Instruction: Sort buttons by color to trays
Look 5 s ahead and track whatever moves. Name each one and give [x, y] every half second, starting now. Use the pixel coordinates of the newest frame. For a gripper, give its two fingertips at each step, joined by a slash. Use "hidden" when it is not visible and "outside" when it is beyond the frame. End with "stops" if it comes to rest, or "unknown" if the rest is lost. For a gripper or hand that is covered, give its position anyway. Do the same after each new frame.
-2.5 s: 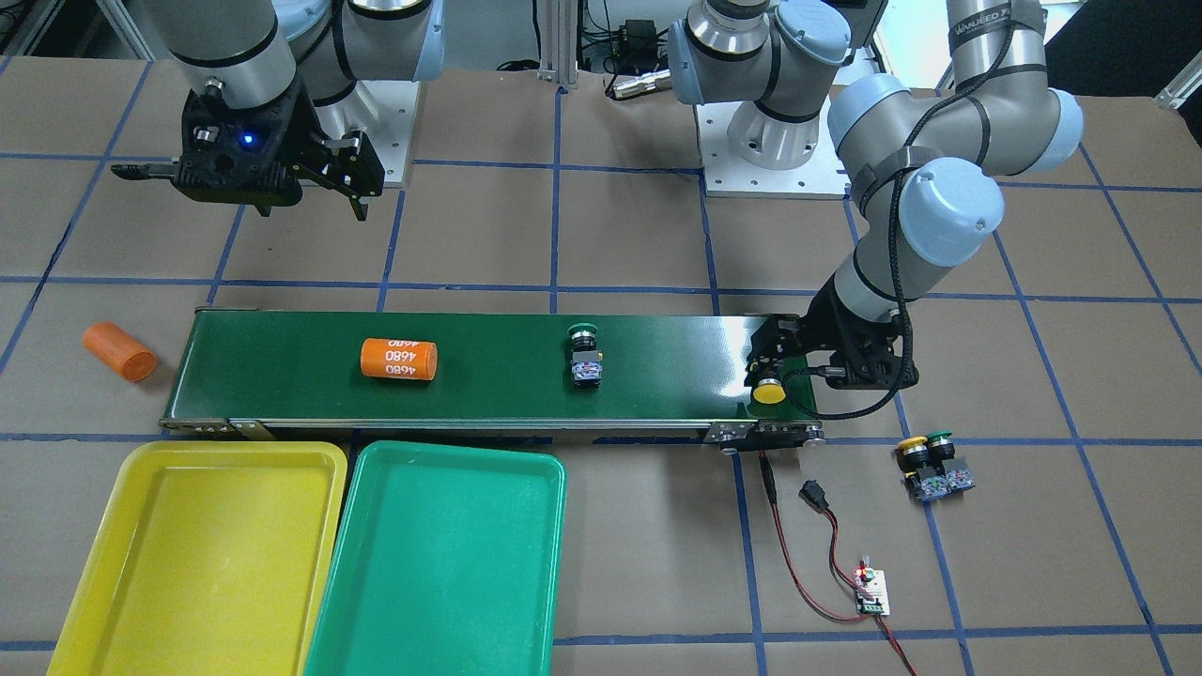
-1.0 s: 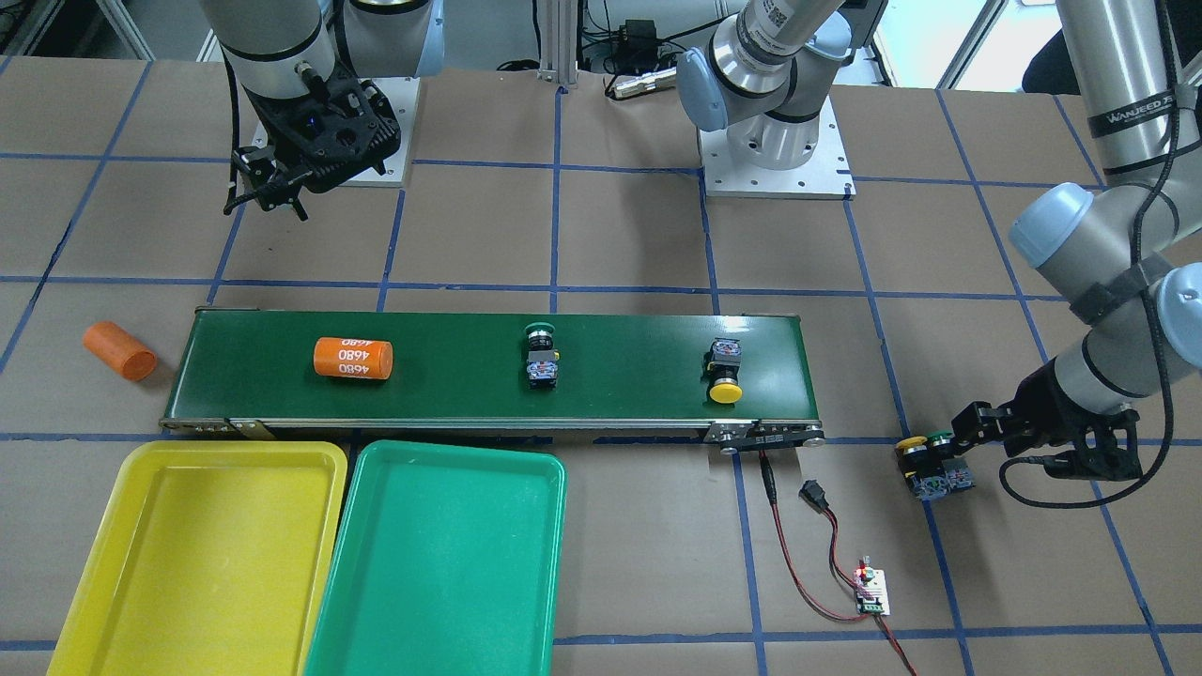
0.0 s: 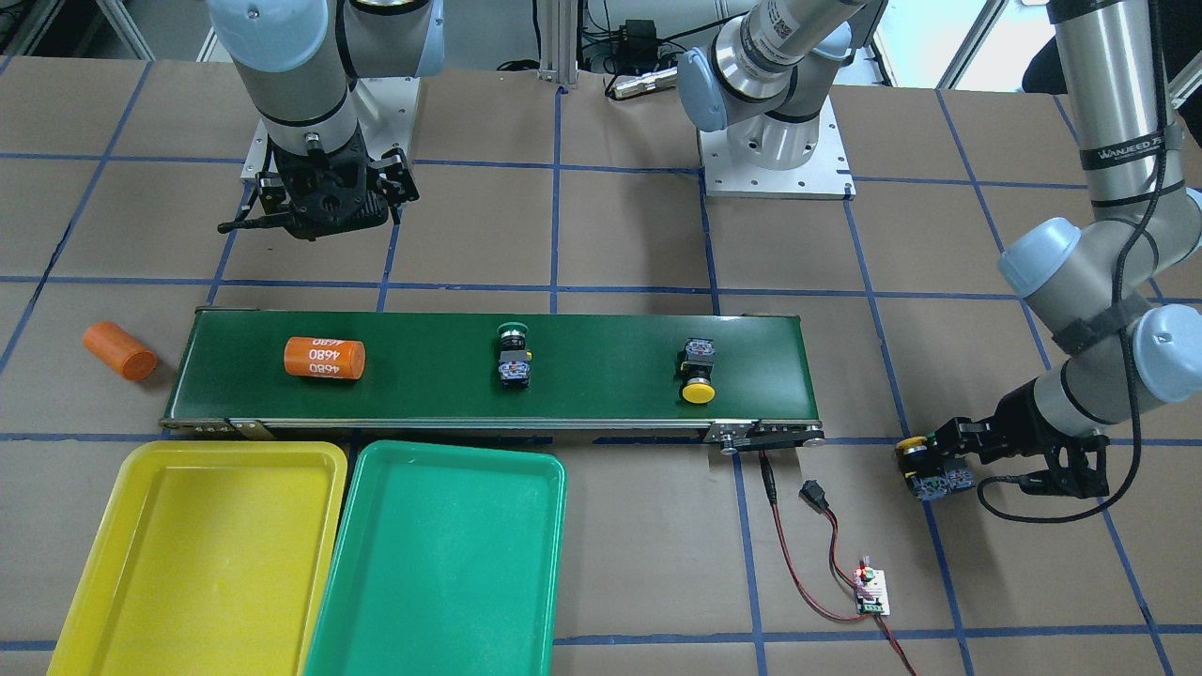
orange cylinder with white lettering: [323, 357] [312, 357] [298, 357] [281, 357] [265, 357] [248, 357] [232, 356] [217, 355] [201, 355] [185, 355] [161, 358]
green push button: [513, 355] [501, 355] [488, 355] [471, 355] [456, 355] [441, 355] [426, 355] [410, 355] [398, 358] [387, 364] [380, 414]
yellow push button: [697, 372] [685, 372] [672, 372] [656, 372] [642, 372] [626, 371] [611, 370] [597, 370] [583, 370] [568, 370] [552, 370]
green push button: [948, 462] [948, 462] [952, 461] [955, 454] [942, 431] [845, 387] [790, 366] [782, 369] [770, 370] [756, 370] [743, 370]
robot's left gripper: [978, 457]/[936, 455] [971, 460]/[930, 458] [962, 461]/[933, 460] [969, 456]/[943, 455] [953, 429]/[923, 426] [830, 378]/[801, 375] [802, 360]/[773, 357] [799, 370]/[772, 366] [822, 367]/[758, 360] [910, 392]/[839, 390] [955, 439]/[889, 441]
robot's right gripper: [392, 218]/[316, 234] [397, 236]/[321, 251] [412, 245]/[339, 261] [436, 256]/[365, 267] [447, 267]/[381, 275] [445, 272]/[377, 281] [451, 297]/[386, 306] [451, 303]/[391, 313] [439, 326]/[380, 334] [417, 340]/[387, 344] [412, 378]/[379, 383]

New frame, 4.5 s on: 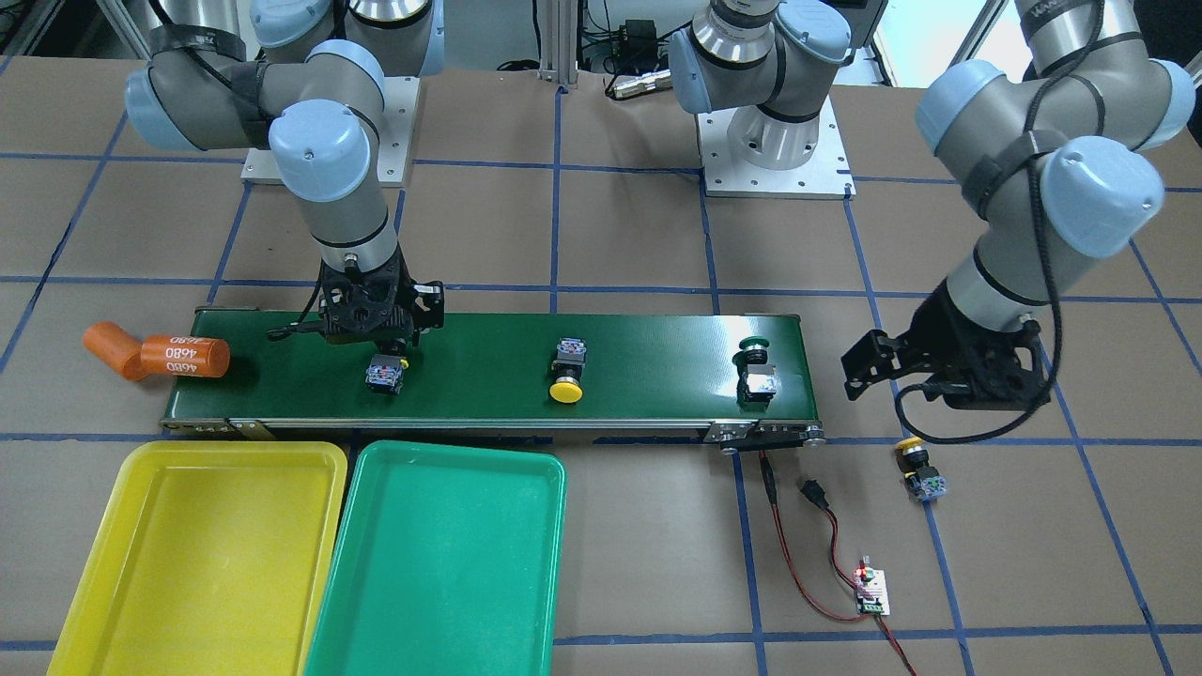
orange cylinder with white lettering: [184, 355] [160, 358] [141, 373] [123, 389] [108, 400] [111, 392] [114, 384] stops
green push button: [387, 364] [380, 416] [389, 447] [399, 475] [408, 499] stops
yellow push button: [567, 370] [552, 370] [537, 370] [522, 370] [506, 370] [491, 370] [476, 370] [458, 371] [440, 373] [363, 424] [271, 489]
green push button: [755, 370] [743, 370] [728, 370] [713, 370] [698, 370] [683, 370] [668, 370] [653, 370] [638, 370] [622, 369] [606, 369]
yellow push button: [918, 469] [918, 469] [918, 469] [918, 469] [915, 464] [892, 431] [869, 398] [839, 383] [807, 374] [789, 374] [774, 377]
robot's left gripper: [914, 393]/[843, 391] [955, 441]/[889, 443] [967, 472]/[903, 478] [954, 478]/[897, 483] [938, 483]/[908, 486] [952, 476]/[924, 477] [899, 421]/[868, 419] [841, 383]/[811, 380] [817, 382]/[788, 378] [814, 388]/[781, 384] [850, 382]/[781, 375]
robot's right gripper: [416, 341]/[386, 345] [412, 382]/[379, 387] [423, 470]/[379, 479] [434, 464]/[356, 480] [393, 402]/[315, 413] [398, 321]/[329, 331] [440, 315]/[373, 324] [478, 328]/[412, 336] [468, 346]/[424, 350] [429, 371]/[399, 374] [309, 461]/[275, 467]

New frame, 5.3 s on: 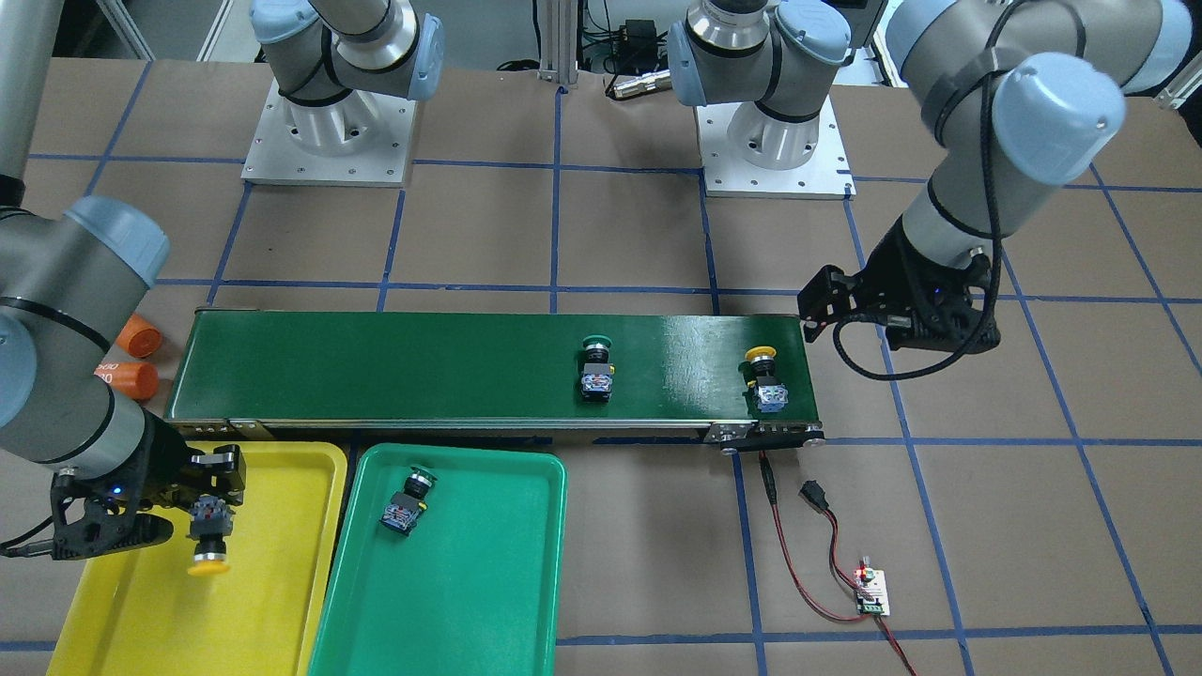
green push button: [595, 368] [580, 368] [564, 368] [548, 368] [532, 368] [516, 368] [499, 368] [483, 368] [466, 368] [450, 368] [442, 402]
yellow push button: [764, 379] [749, 379] [733, 379] [718, 379] [703, 379] [687, 379] [671, 379] [655, 379] [639, 379] [623, 379] [607, 379]
robot's left gripper: [883, 345]/[808, 338] [929, 203]/[842, 201] [913, 200]/[826, 198] [898, 205]/[813, 202] [881, 233]/[796, 229] [847, 240]/[761, 232] [846, 232]/[759, 224] [845, 229]/[758, 221] stops
robot's right gripper: [242, 496]/[206, 503] [254, 457]/[176, 475] [324, 378]/[247, 396] [357, 352]/[284, 368] [363, 353]/[292, 369] [370, 355]/[301, 370] [374, 355]/[305, 370] [401, 351]/[333, 362] [441, 342]/[372, 349] [466, 342]/[397, 349] [465, 355]/[411, 362]

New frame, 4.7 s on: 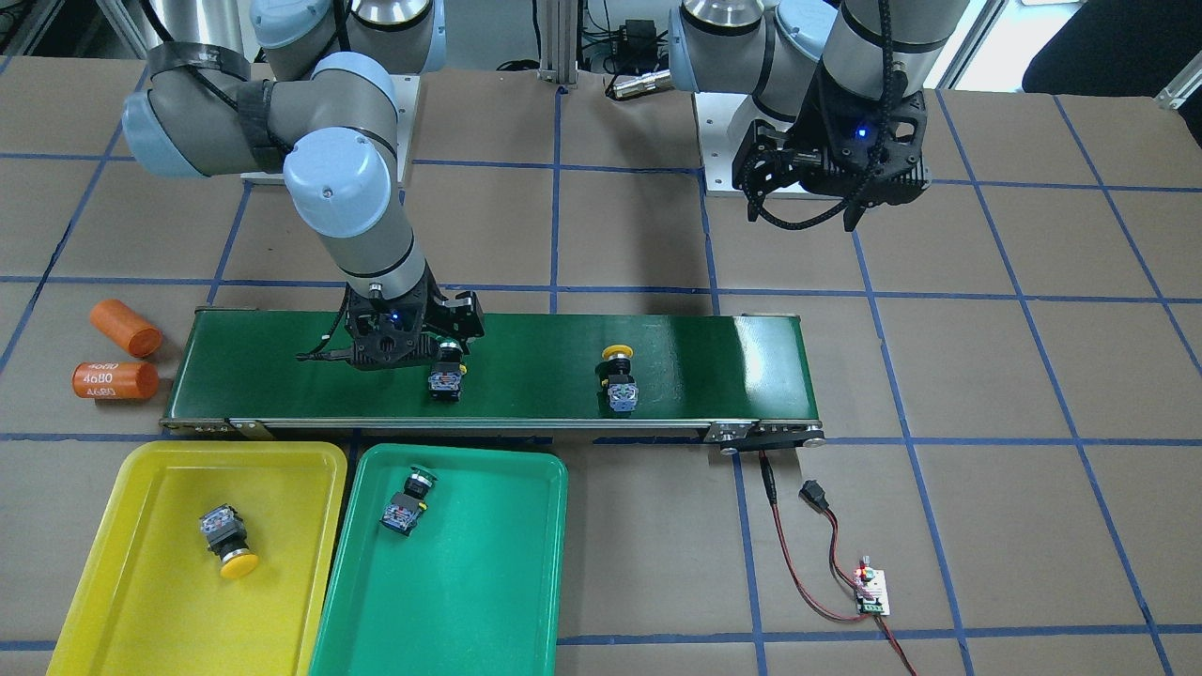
green push button: [445, 368] [441, 418] [437, 467] [442, 515] [454, 561] [458, 578] stops
yellow push button: [618, 379] [603, 379] [587, 378] [572, 377] [558, 377] [542, 377] [525, 377] [508, 377] [492, 377] [476, 377] [457, 381]
robot's right gripper: [466, 346]/[403, 353] [459, 359]/[420, 364] [453, 408]/[427, 412] [459, 522]/[427, 528] [471, 520]/[393, 533] [426, 445]/[345, 454] [420, 371]/[345, 380] [493, 348]/[421, 356] [510, 351]/[438, 359] [509, 367]/[441, 375] [477, 384]/[445, 388]

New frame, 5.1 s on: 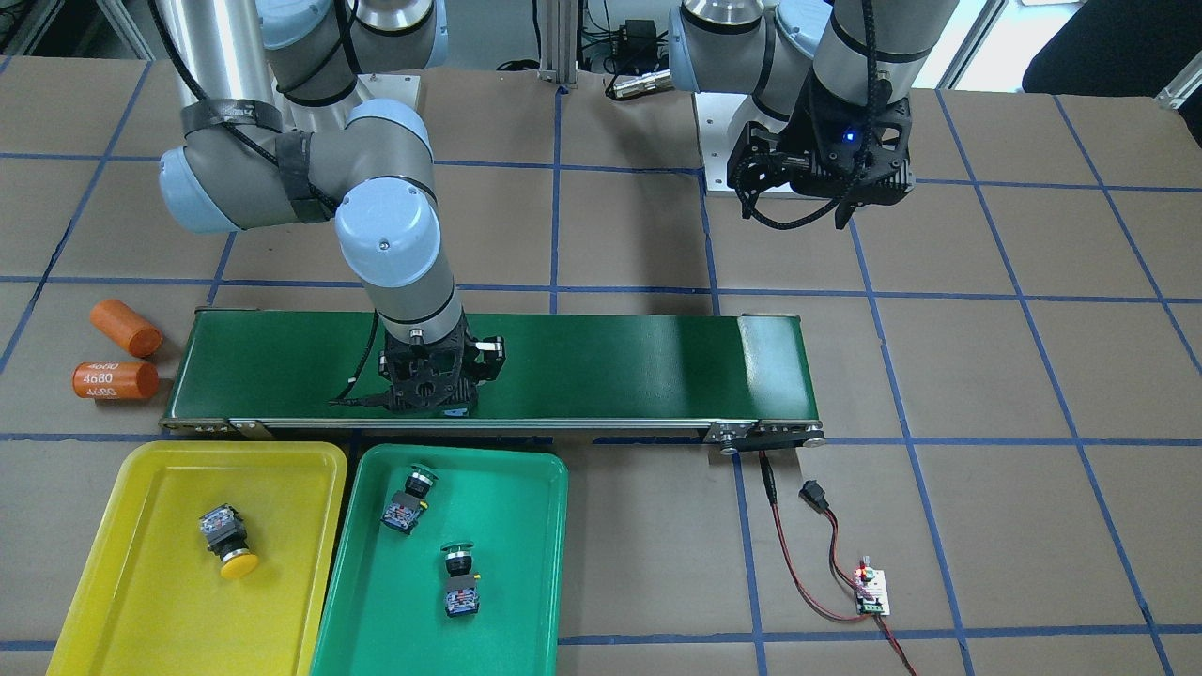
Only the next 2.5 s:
yellow push button: [454, 381] [345, 452] [245, 517] [257, 523] [269, 529] [280, 535]
robot's right gripper: [472, 389]/[441, 393] [367, 478]/[331, 481] [277, 515]/[238, 522] [277, 478]/[197, 492] [309, 331]/[213, 346] [379, 232]/[283, 248]

